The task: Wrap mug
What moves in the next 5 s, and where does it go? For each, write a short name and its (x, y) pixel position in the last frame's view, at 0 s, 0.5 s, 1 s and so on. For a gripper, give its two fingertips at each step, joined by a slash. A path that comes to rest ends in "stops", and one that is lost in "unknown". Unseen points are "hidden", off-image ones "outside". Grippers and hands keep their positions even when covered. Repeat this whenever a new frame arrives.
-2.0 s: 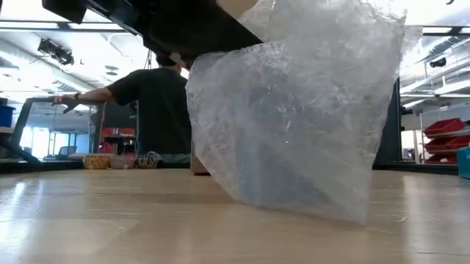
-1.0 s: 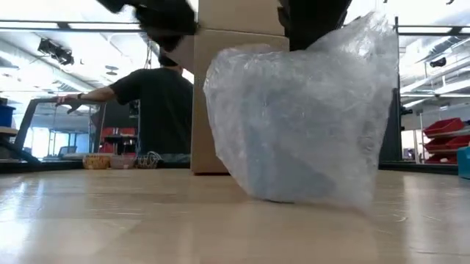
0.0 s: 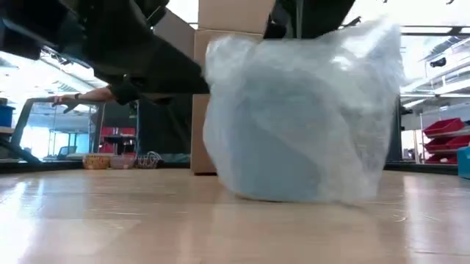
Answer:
clear bubble wrap: (301, 116) (289, 126) (285, 126) (281, 126) (278, 125) (283, 125) (286, 125) (286, 123) (290, 120) stops
left gripper: (229, 88)/(223, 94) (234, 72)/(229, 78) (234, 60)/(221, 77) (234, 48)/(213, 76) (234, 37)/(206, 75) (255, 51)/(217, 92) (250, 58)/(211, 93) (205, 54)/(180, 69) (215, 94)/(206, 103) (213, 110)/(205, 128) (203, 115)/(192, 138)
right gripper: (288, 89)/(303, 89) (285, 110)/(295, 110) (283, 110)/(293, 110) (281, 109)/(291, 109) (279, 109)/(289, 109) (274, 76)/(283, 76) (274, 70)/(283, 70) (281, 103)/(292, 103) (283, 94)/(294, 94) (274, 70)/(284, 70) (283, 96)/(293, 96)

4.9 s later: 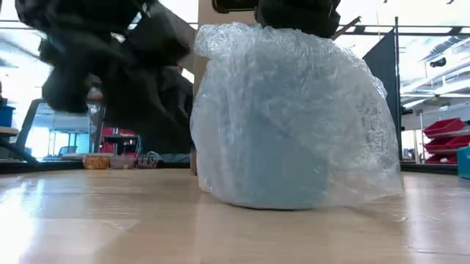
blue mug: (288, 129) (282, 132) stops
clear bubble wrap: (292, 120) (285, 123) (278, 120) stops
left gripper: (198, 121)/(187, 148) (220, 89)/(216, 98) (223, 72)/(217, 85) (223, 73)/(217, 86) (224, 75)/(218, 87) (217, 63)/(199, 85) (212, 52)/(180, 85) (219, 54)/(183, 86) (222, 53)/(184, 86) (224, 53)/(185, 87) (222, 56)/(183, 90)
right gripper: (285, 94)/(295, 94) (273, 106)/(285, 106) (263, 103)/(275, 103) (243, 77)/(253, 77) (231, 63)/(240, 64) (252, 90)/(263, 91) (267, 106)/(279, 106) (261, 94)/(273, 94) (270, 82)/(281, 82) (278, 94)/(289, 94) (276, 112)/(288, 112)

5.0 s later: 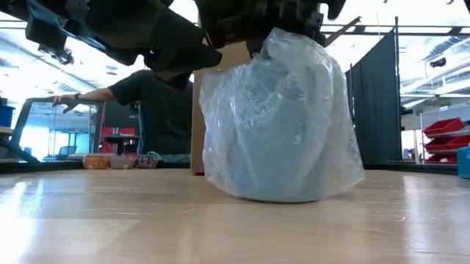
blue mug: (278, 131) (278, 132) (279, 133) (283, 133) (289, 133) stops
clear bubble wrap: (281, 121) (281, 121) (279, 123) (281, 123) (286, 123) (287, 126) (287, 128) (287, 128) (288, 129) stops
left gripper: (222, 56)/(183, 90) (222, 57)/(182, 91) (222, 72)/(198, 94) (227, 87)/(216, 99) (219, 56)/(198, 85) (185, 28)/(158, 69) (173, 50)/(148, 84) (172, 54)/(147, 87) (172, 51)/(146, 86) (172, 49)/(146, 84) (172, 46)/(146, 83)
right gripper: (276, 112)/(288, 112) (288, 78)/(298, 78) (287, 94)/(297, 94) (279, 95)/(290, 95) (273, 84)/(285, 84) (273, 101)/(285, 101) (275, 114)/(286, 114) (275, 117)/(286, 117) (277, 120)/(288, 120) (280, 123)/(291, 123) (283, 127)/(293, 127)

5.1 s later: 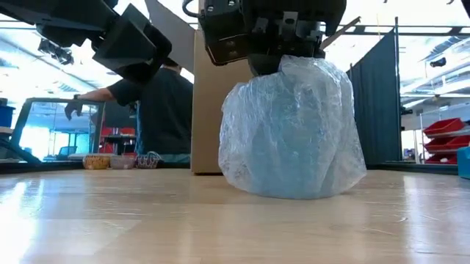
blue mug: (291, 136) (303, 137) (310, 137) (309, 137) (307, 136) (305, 136) hidden hidden hidden hidden hidden
clear bubble wrap: (292, 131) (305, 131) (313, 132) (312, 132) (309, 133) (306, 134) hidden hidden hidden hidden hidden
left gripper: (172, 45)/(145, 83) (172, 45)/(145, 83) (172, 45)/(145, 83) (171, 43)/(144, 81) (169, 38)/(141, 78) (167, 34)/(138, 74) (159, 21)/(133, 62) (166, 24)/(135, 59) (183, 26)/(144, 56) (190, 24)/(148, 53) (188, 30)/(149, 52)
right gripper: (283, 128)/(294, 128) (287, 109)/(297, 109) (299, 75)/(308, 75) (313, 54)/(319, 54) (309, 93)/(313, 90) (305, 133)/(308, 126) outside outside outside outside outside

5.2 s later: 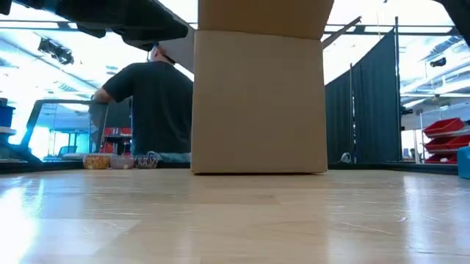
cardboard box: (258, 95) (258, 95) (247, 96) (247, 96) (251, 96) (252, 96) (253, 96) (254, 96) stops
left gripper: (188, 31)/(149, 51) (194, 33)/(153, 52) (193, 34)/(154, 51) (193, 32)/(154, 51) (189, 12)/(151, 41) outside outside outside outside outside outside
right gripper: outside (268, 33)/(286, 33) (255, 63)/(280, 63) (254, 78)/(280, 78) (254, 78)/(285, 78) (258, 48)/(289, 48) outside outside outside outside outside

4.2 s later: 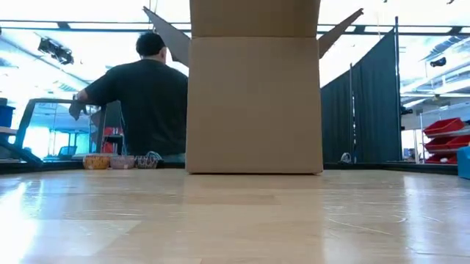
cardboard box: (254, 96) (254, 98) (254, 101) (261, 101) (280, 97) (292, 95) (295, 94) (295, 94) (298, 92) (314, 88) (313, 88)
left gripper: outside outside outside outside outside (189, 48)/(178, 55) (207, 53)/(203, 64) (203, 33)/(198, 47) (202, 26)/(198, 37) (207, 21)/(204, 31) outside
right gripper: outside outside outside (286, 43)/(297, 44) (316, 45)/(327, 45) (334, 44)/(345, 44) (333, 43)/(343, 43) (330, 43)/(341, 43) (320, 35)/(330, 35) outside outside

